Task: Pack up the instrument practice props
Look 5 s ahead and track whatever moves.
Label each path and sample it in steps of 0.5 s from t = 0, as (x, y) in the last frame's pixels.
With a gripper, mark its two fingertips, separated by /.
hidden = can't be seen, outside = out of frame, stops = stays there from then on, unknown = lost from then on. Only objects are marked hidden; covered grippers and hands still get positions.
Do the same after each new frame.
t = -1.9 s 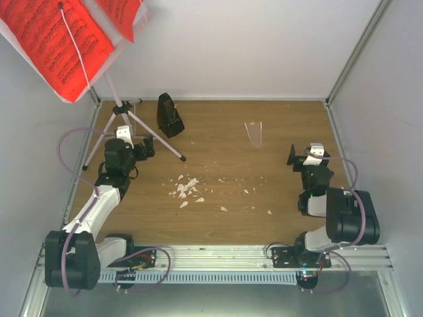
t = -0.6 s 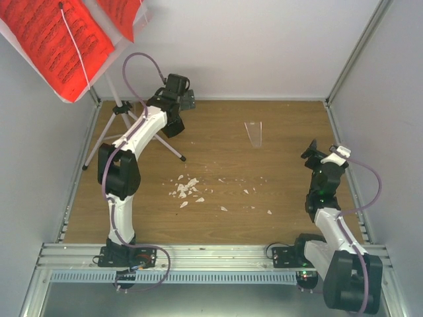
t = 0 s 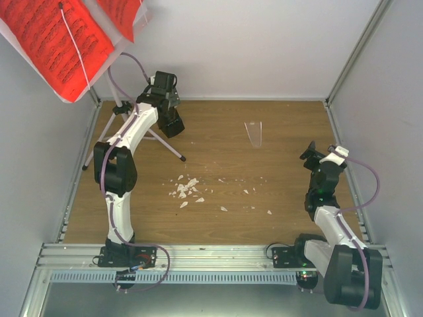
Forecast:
black metronome: (169, 118) (169, 118) (169, 118) (203, 131) (211, 177) (204, 193) stops
robot's left gripper: (155, 101)/(173, 95) (156, 100)/(174, 95) (159, 100)/(172, 97) (199, 116)/(213, 119) (206, 156)/(220, 163) (198, 169)/(212, 175) (198, 171)/(212, 177) (197, 166)/(219, 176) (180, 145)/(202, 156) (191, 146)/(209, 159) (195, 158)/(209, 172)
robot's right gripper: (313, 142)/(336, 154) (313, 142)/(336, 154) (312, 143)/(336, 154) (312, 142)/(336, 154) (309, 142)/(333, 153) (303, 142)/(326, 150) (302, 142)/(326, 150) (296, 143)/(319, 149) (250, 155)/(267, 144) (235, 184)/(246, 161) (222, 195)/(234, 172)

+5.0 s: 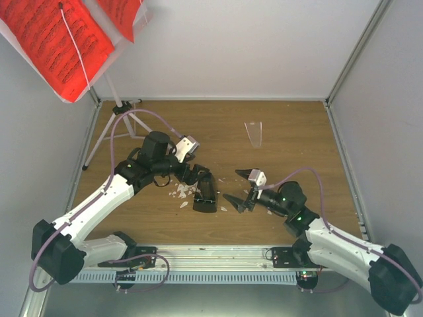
robot's left gripper: (194, 157)/(208, 171) (200, 163)/(209, 173) stops
robot's right gripper: (224, 195)/(236, 171) (210, 198)/(223, 176) (201, 198)/(216, 176) (200, 192)/(218, 173) (200, 192)/(218, 173) (204, 192)/(219, 176) (206, 192)/(220, 178) stops

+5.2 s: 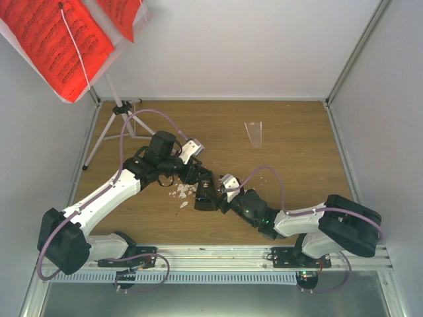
clear plastic metronome cover: (254, 133) (254, 133) (254, 133) (254, 133) (254, 133) (254, 133) (254, 133) (254, 133) (256, 134) (256, 129) (235, 130)
robot's left gripper: (201, 164)/(210, 174) (196, 160)/(209, 173) (182, 148)/(200, 164) (168, 142)/(190, 154) (162, 140)/(186, 152) (164, 142)/(187, 154) (165, 143)/(188, 155) (164, 142)/(187, 154) (163, 142)/(186, 154) (161, 141)/(185, 153) (166, 143)/(188, 158)
robot's right gripper: (206, 190)/(221, 176) (205, 191)/(224, 173) (245, 159)/(270, 154) (263, 156)/(284, 159) (259, 145)/(271, 146) (258, 140)/(268, 141) (258, 137)/(265, 138) (261, 140)/(265, 140) (264, 141)/(265, 141) (266, 141)/(266, 141) (248, 139)/(248, 139)

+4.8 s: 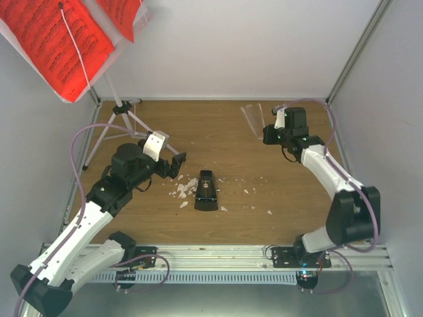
clear plastic metronome cover: (254, 120) (228, 152) (221, 186) (221, 210) (220, 221) (220, 224) (219, 225) stops
robot's left gripper: (161, 141)/(185, 154) (165, 136)/(187, 154) (194, 152)/(203, 172) (220, 194)/(222, 214) (216, 210)/(218, 226) (214, 219)/(216, 230) (214, 223)/(216, 232) (215, 228)/(216, 234) (215, 229)/(216, 236) stops
robot's right gripper: (264, 131)/(264, 131) (237, 158)/(238, 158) (237, 195)/(238, 195) (237, 213)/(237, 213) (236, 225)/(236, 225) stops

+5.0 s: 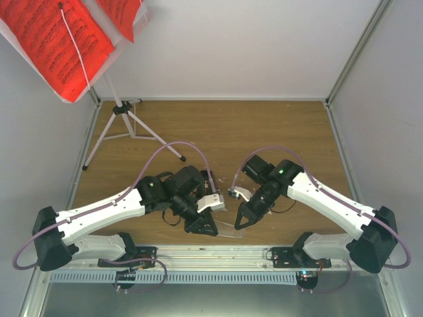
clear plastic metronome cover: (220, 228) (219, 232) (226, 217) (235, 173) (232, 157) (233, 159) (232, 161) (233, 162) (233, 162) (240, 160) (243, 164)
robot's left gripper: (216, 231)/(217, 235) (217, 237)/(217, 237) (225, 228)/(225, 229) (233, 176)/(234, 176) (228, 162)/(228, 162) (228, 165)/(228, 165) (227, 169)/(227, 169) (228, 168)/(228, 169) (228, 165)/(228, 169) (204, 161)/(214, 177) (188, 204)/(204, 216)
robot's right gripper: (236, 228)/(237, 228) (234, 226)/(237, 224) (237, 186)/(250, 179) (254, 148)/(270, 135) (248, 159)/(255, 142) (237, 165)/(239, 144) (234, 161)/(235, 143) (231, 161)/(232, 143) (231, 160)/(232, 145) (237, 156)/(244, 143) (239, 160)/(249, 149)

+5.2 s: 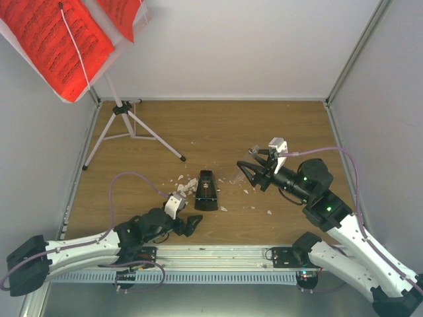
black metronome: (206, 192) (206, 192) (208, 191) (214, 186) stops
clear plastic metronome cover: (244, 165) (245, 166) (245, 167) (245, 167) (244, 172) (241, 179) (238, 183) (236, 183) (235, 182) (233, 182) (229, 182)
robot's left gripper: (185, 205)/(202, 217) (189, 200)/(201, 210) (194, 201)/(203, 209) (208, 198)/(214, 202) (204, 187)/(216, 196) (205, 150)/(218, 159) (210, 160)/(219, 167) (212, 161)/(220, 166) (212, 158)/(221, 164) stops
robot's right gripper: (238, 162)/(248, 151) (239, 164)/(249, 152) (240, 165)/(249, 153) (239, 165)/(249, 153) (238, 168)/(249, 157) (235, 178)/(245, 167) (232, 180)/(243, 170) (230, 180)/(240, 170) (228, 180)/(239, 170) (228, 179)/(238, 169) (224, 179)/(234, 169)

